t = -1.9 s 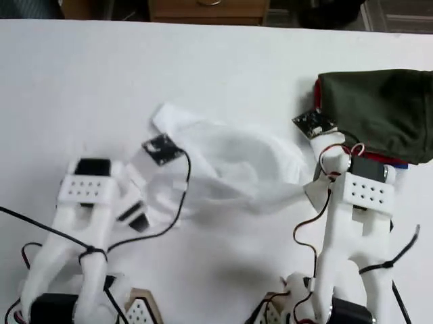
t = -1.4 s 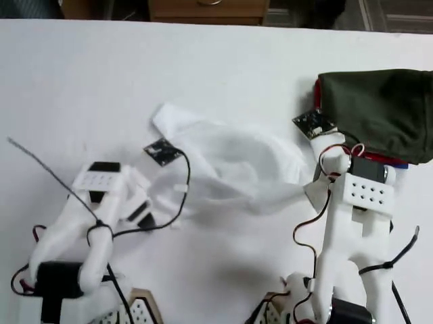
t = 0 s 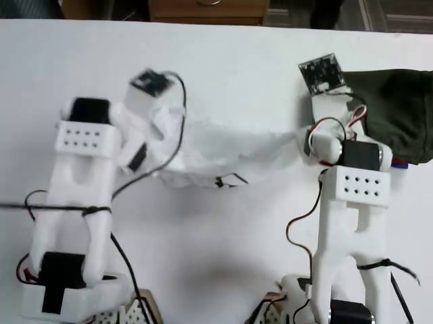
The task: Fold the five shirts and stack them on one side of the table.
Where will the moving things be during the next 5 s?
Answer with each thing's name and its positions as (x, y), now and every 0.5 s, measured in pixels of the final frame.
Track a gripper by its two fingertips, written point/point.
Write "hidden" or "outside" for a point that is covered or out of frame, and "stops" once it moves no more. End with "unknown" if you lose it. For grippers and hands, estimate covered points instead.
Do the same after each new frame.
white printed T-shirt: (211, 153) (210, 139) (205, 146) (200, 168) (200, 178) (200, 184) (200, 183) (206, 193) (198, 195) (190, 181) (191, 165)
left gripper: (135, 163)/(141, 167) (108, 132)/(115, 136) (59, 122)/(70, 126) (35, 117)/(47, 122) (11, 113)/(26, 119) (5, 117)/(23, 122) (5, 116)/(23, 122) (12, 111)/(28, 117) (24, 109)/(40, 115) (54, 97)/(67, 102) (83, 77)/(93, 81)
right gripper: (315, 143)/(323, 141) (331, 109)/(342, 106) (352, 114)/(365, 108) (378, 140)/(394, 132) (387, 158)/(404, 151) (390, 176)/(408, 168) (387, 160)/(404, 153) (409, 204)/(430, 195) (379, 167)/(397, 161) (335, 117)/(348, 112) (306, 93)/(316, 90)

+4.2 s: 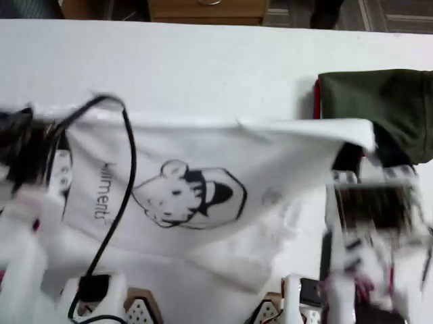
white printed T-shirt: (189, 188) (190, 177) (191, 151) (189, 148) (190, 160) (191, 167) (192, 172) (194, 174) stops
left gripper: (32, 107)/(47, 113) (69, 90)/(81, 94) (81, 66)/(91, 69) (86, 70)/(94, 73) (94, 105)/(101, 108) (93, 134)/(100, 138) (90, 152)/(101, 157) (90, 159)/(103, 164) (76, 148)/(98, 157) (82, 140)/(106, 150) (91, 154)/(103, 160)
right gripper: (357, 129)/(373, 123) (321, 110)/(332, 106) (307, 76)/(317, 73) (293, 89)/(301, 86) (276, 125)/(283, 122) (268, 170)/(275, 166) (267, 212)/(274, 208) (263, 234)/(271, 229) (253, 224)/(274, 212) (243, 188)/(270, 172) (234, 166)/(251, 156)

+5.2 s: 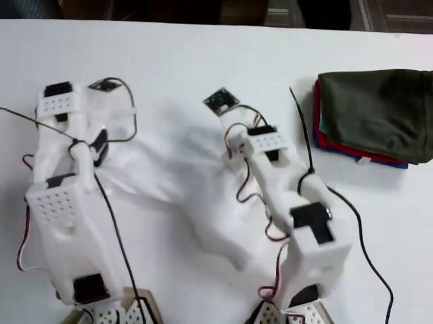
white printed T-shirt: (194, 176) (191, 175) (191, 175) (191, 174) (191, 174) (191, 174) (192, 169) (192, 162) stops
left gripper: (90, 163)/(97, 167) (71, 148)/(77, 152) (72, 139)/(78, 142) (73, 129)/(79, 132) (72, 125)/(79, 128) (73, 143)/(82, 147) (83, 148)/(90, 152) (86, 137)/(94, 140) (85, 137)/(93, 140) (84, 148)/(92, 151) (86, 156)/(94, 159)
right gripper: (230, 163)/(241, 157) (240, 146)/(248, 142) (245, 140)/(252, 136) (249, 134)/(256, 130) (249, 132)/(257, 128) (235, 154)/(243, 149) (233, 169)/(240, 165) (244, 163)/(251, 158) (238, 170)/(245, 165) (221, 192)/(229, 185) (222, 195)/(229, 188)

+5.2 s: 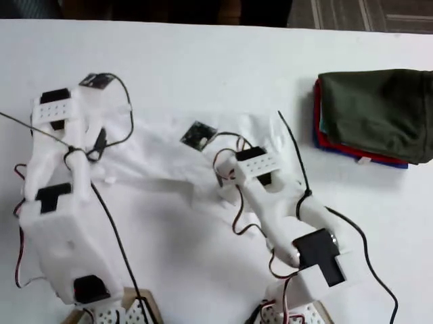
white printed T-shirt: (192, 160) (192, 160) (192, 160) (192, 160) (191, 159) (187, 153) (181, 146) stops
left gripper: (88, 158)/(95, 161) (96, 169)/(104, 173) (96, 171)/(104, 174) (96, 171)/(104, 174) (96, 171)/(104, 174) (96, 171)/(104, 174) (96, 171)/(104, 174) (96, 171)/(104, 174) (96, 171)/(104, 174) (82, 159)/(100, 161) (64, 145)/(95, 145)
right gripper: (227, 191)/(234, 184) (210, 209)/(224, 195) (204, 233)/(227, 210) (211, 209)/(228, 195) (214, 203)/(220, 197) (221, 179)/(228, 173) (222, 142)/(228, 137) (213, 142)/(220, 137) (205, 142)/(212, 137) (210, 136)/(221, 128) (219, 127)/(234, 117)

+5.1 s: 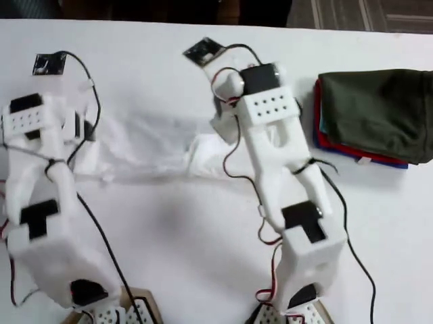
white printed T-shirt: (179, 146) (180, 146) (185, 147) (181, 149) (170, 150) (160, 151) (171, 155) (178, 158) stops
left gripper: (60, 141)/(94, 141) (74, 142)/(102, 140) (93, 144)/(106, 144) (109, 143)/(116, 145) (122, 139)/(129, 142) (136, 136)/(144, 139) (172, 126)/(183, 131) (194, 129)/(204, 135) (203, 145)/(210, 149) (221, 144)/(227, 149) (191, 132)/(205, 142)
right gripper: (221, 125)/(237, 114) (249, 166)/(269, 153) (271, 184)/(290, 173) (282, 195)/(300, 186) (292, 209)/(307, 204) (300, 223)/(313, 220) stops

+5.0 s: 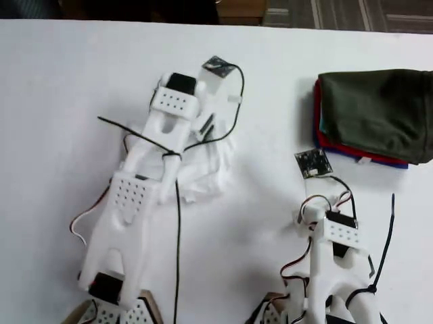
left gripper: (191, 132)/(204, 142) (200, 132)/(214, 142) (196, 129)/(211, 138) (148, 119)/(166, 126) (142, 125)/(158, 131) (136, 126)/(152, 131) (125, 117)/(143, 120) (125, 140)/(143, 144) (131, 173)/(148, 178) (132, 177)/(148, 182) (127, 160)/(145, 165)
right gripper: (300, 223)/(313, 220) (300, 223)/(313, 220) (299, 220)/(312, 217) (279, 205)/(293, 201) (216, 194)/(231, 184) (221, 201)/(234, 192) (223, 167)/(237, 158) (218, 128)/(232, 122) (212, 121)/(226, 116) (214, 118)/(228, 113) (222, 107)/(236, 103)

